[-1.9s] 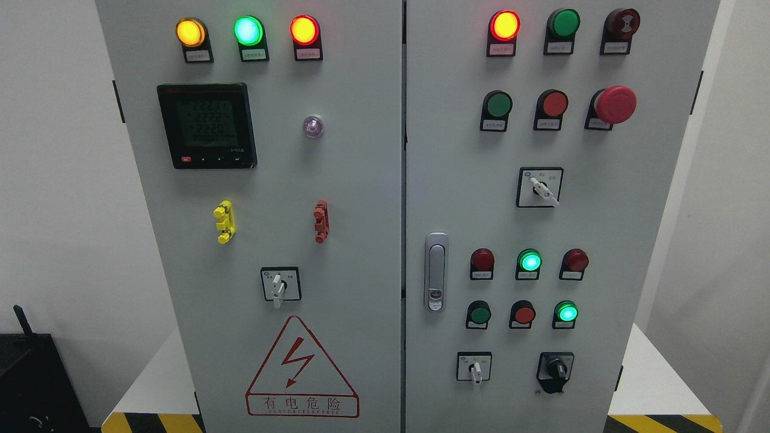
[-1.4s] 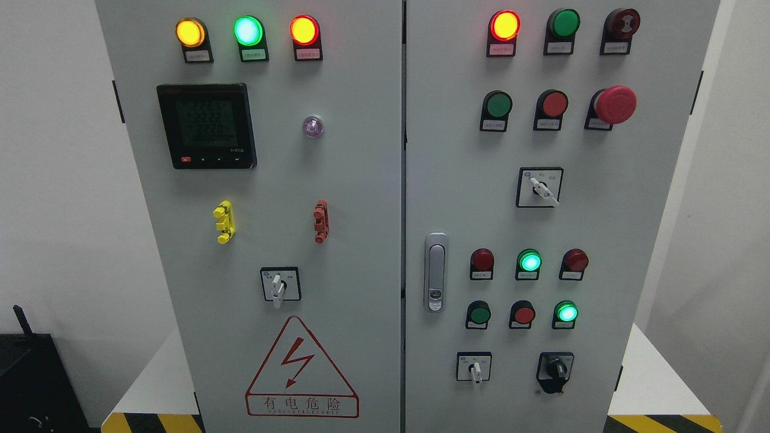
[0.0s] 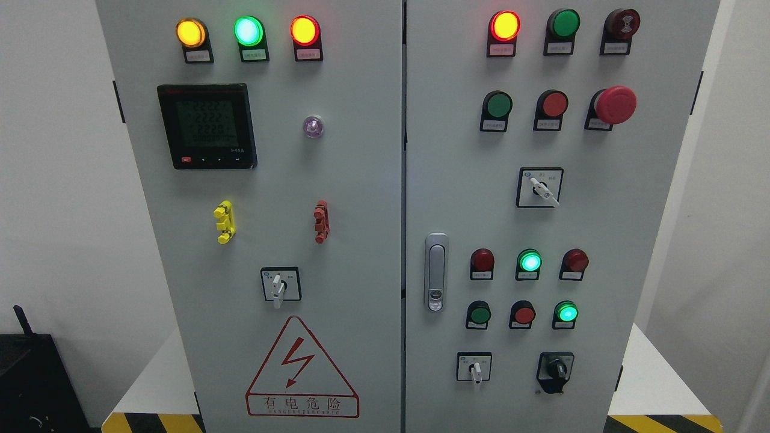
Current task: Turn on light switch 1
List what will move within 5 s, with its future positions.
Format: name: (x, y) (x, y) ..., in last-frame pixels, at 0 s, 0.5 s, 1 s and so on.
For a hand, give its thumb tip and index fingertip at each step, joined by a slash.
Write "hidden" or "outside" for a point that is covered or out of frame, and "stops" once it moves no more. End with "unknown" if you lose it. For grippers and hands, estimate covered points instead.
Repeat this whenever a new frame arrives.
gray robot hand: outside outside outside outside outside outside outside (251, 411)/(237, 419) (277, 385)/(261, 393) (289, 357)/(271, 367) (294, 333)/(274, 344)

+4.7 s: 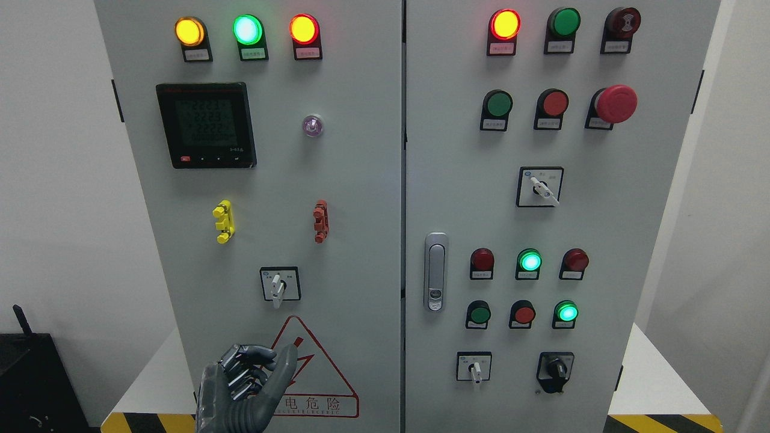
gray robot hand: (292, 346)/(273, 356) (296, 324)/(274, 334) (289, 314)/(267, 321) (285, 304)/(265, 313) (282, 295)/(264, 306) (285, 292)/(267, 303) (287, 289)/(269, 300) stops

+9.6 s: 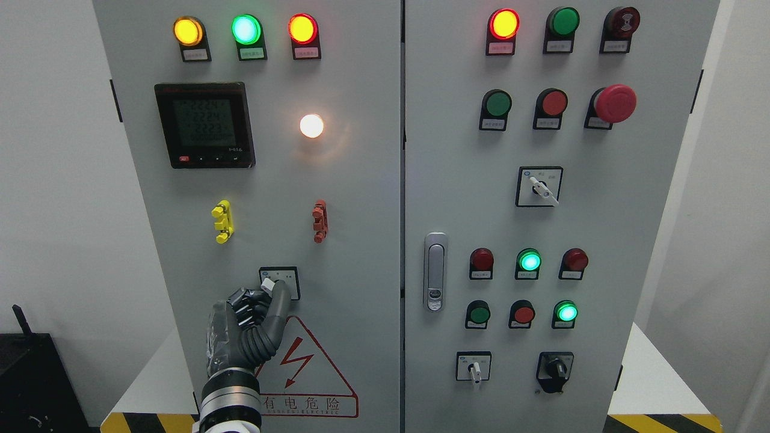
gray robot hand: (280, 281)/(269, 300) (282, 280)/(269, 300) (284, 279)/(269, 301) (286, 278)/(269, 302) (281, 299)/(266, 322) (276, 321)/(263, 342) (267, 395)/(252, 405) outside outside outside outside

